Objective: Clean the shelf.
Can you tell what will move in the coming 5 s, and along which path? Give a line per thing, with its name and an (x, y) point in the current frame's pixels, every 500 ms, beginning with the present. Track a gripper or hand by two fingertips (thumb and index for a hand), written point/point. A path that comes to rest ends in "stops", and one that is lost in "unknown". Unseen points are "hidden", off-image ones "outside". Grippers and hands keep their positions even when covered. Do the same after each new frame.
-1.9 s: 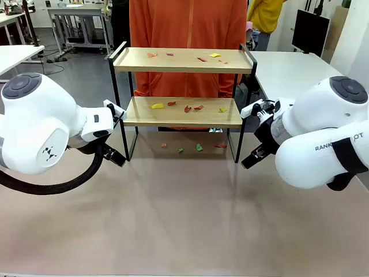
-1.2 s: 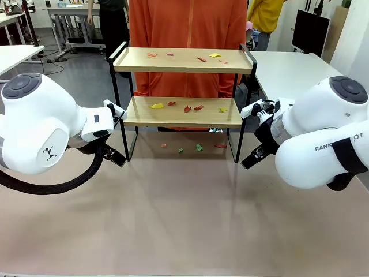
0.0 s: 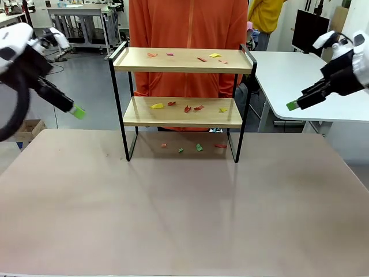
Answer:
robot's left gripper: (83, 116)/(73, 104) (62, 116)/(63, 101) (63, 117)/(63, 102) (56, 115)/(59, 102) (50, 115)/(58, 97) (50, 111)/(60, 94) (39, 105)/(52, 90) (36, 105)/(50, 92) stops
robot's right gripper: (303, 96)/(288, 107) (300, 96)/(291, 108) (303, 97)/(292, 110) (297, 95)/(290, 106) (296, 100)/(292, 110) (300, 102)/(297, 111) (301, 103)/(299, 111) stops

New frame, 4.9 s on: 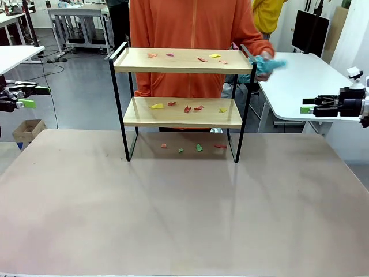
turquoise duster: (257, 69) (276, 72) (274, 76) (276, 73) (272, 73) stops
hand on the right: (266, 61)/(261, 80) (287, 74)/(277, 91) (287, 81)/(276, 97) (288, 78)/(277, 94) (284, 78)/(273, 94) (280, 79)/(270, 95) stops
robot's right gripper: (303, 103)/(301, 110) (303, 103)/(301, 110) (303, 103)/(301, 110) (313, 96)/(308, 104) (326, 82)/(312, 89) (320, 87)/(302, 91) (327, 79)/(308, 84) (327, 74)/(304, 78) (314, 79)/(291, 82) (308, 95)/(286, 99) (309, 94)/(286, 98)

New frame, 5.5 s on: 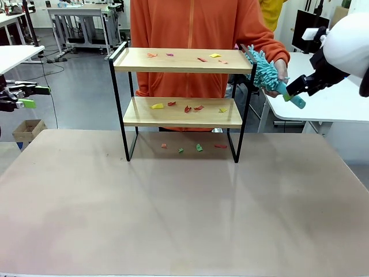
turquoise duster: (270, 74) (270, 74) (271, 74) (274, 73) (277, 73) (278, 74) (277, 75) (288, 84) (314, 114) (309, 149) (277, 186)
hand on the right: (282, 80)/(271, 96) (283, 80)/(272, 97) (283, 80)/(272, 97) (288, 76)/(275, 94) (283, 84)/(273, 99) (273, 102)/(266, 110) outside outside outside outside outside
robot's right gripper: (308, 95)/(286, 99) (301, 100)/(286, 103) (298, 100)/(291, 101) (299, 98)/(295, 99) (308, 96)/(304, 97) (306, 97)/(302, 98) (306, 97)/(302, 98) (318, 102)/(314, 102) outside outside (361, 162)/(363, 164)

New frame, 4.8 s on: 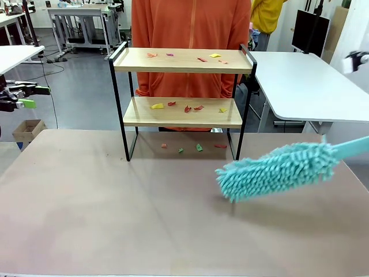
turquoise duster: (294, 168) (275, 188) (274, 189) (274, 189) (274, 189) (266, 182) (221, 146) (197, 126) (195, 127) (175, 115) (159, 102)
robot's right gripper: outside (352, 168)/(354, 170) (356, 166)/(358, 168) (356, 166)/(358, 168) (356, 166)/(358, 168) (354, 165)/(355, 167) (297, 148)/(296, 149) (259, 139)/(256, 139) (256, 141)/(253, 141) (215, 133)/(211, 132) (177, 119)/(173, 117)

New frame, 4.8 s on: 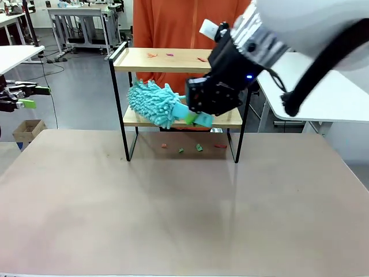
turquoise duster: (163, 106) (152, 96) (151, 96) (150, 95) (148, 96) (145, 99) (144, 101) (151, 100) (179, 102) (222, 104) (238, 104)
small yellow paper scrap: hidden (223, 110) hidden hidden hidden (223, 110) (223, 110) (223, 110) hidden hidden (258, 149)
red paper scrap: hidden (187, 109) (187, 109) (187, 109) (187, 109) hidden (187, 109) hidden hidden hidden (254, 146)
red paper scrap: hidden (199, 108) (199, 108) (199, 108) (199, 108) hidden hidden (199, 108) hidden hidden (255, 143)
robot's right gripper: (192, 123)/(187, 122) (168, 112)/(164, 110) (167, 113)/(162, 111) (162, 107)/(157, 105) (151, 114)/(146, 112) (140, 124)/(136, 123) (139, 129)/(135, 128) (148, 127)/(144, 126) (181, 133)/(177, 132) (229, 138)/(225, 137) (244, 137)/(239, 136)

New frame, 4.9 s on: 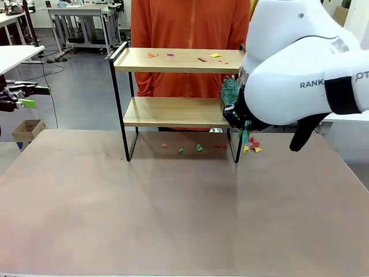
turquoise duster: (238, 104) (235, 103) (213, 100) (208, 125) (224, 156) (260, 182) (267, 185) stops
hand on the left: outside outside outside outside outside outside outside outside (191, 122)/(187, 129) (197, 133)/(192, 137) (197, 133)/(193, 137)
robot's right gripper: (245, 136)/(240, 135) (240, 134)/(235, 133) (232, 125)/(227, 125) (240, 138)/(237, 138) (287, 170)/(286, 172) (345, 183)/(344, 184) stops

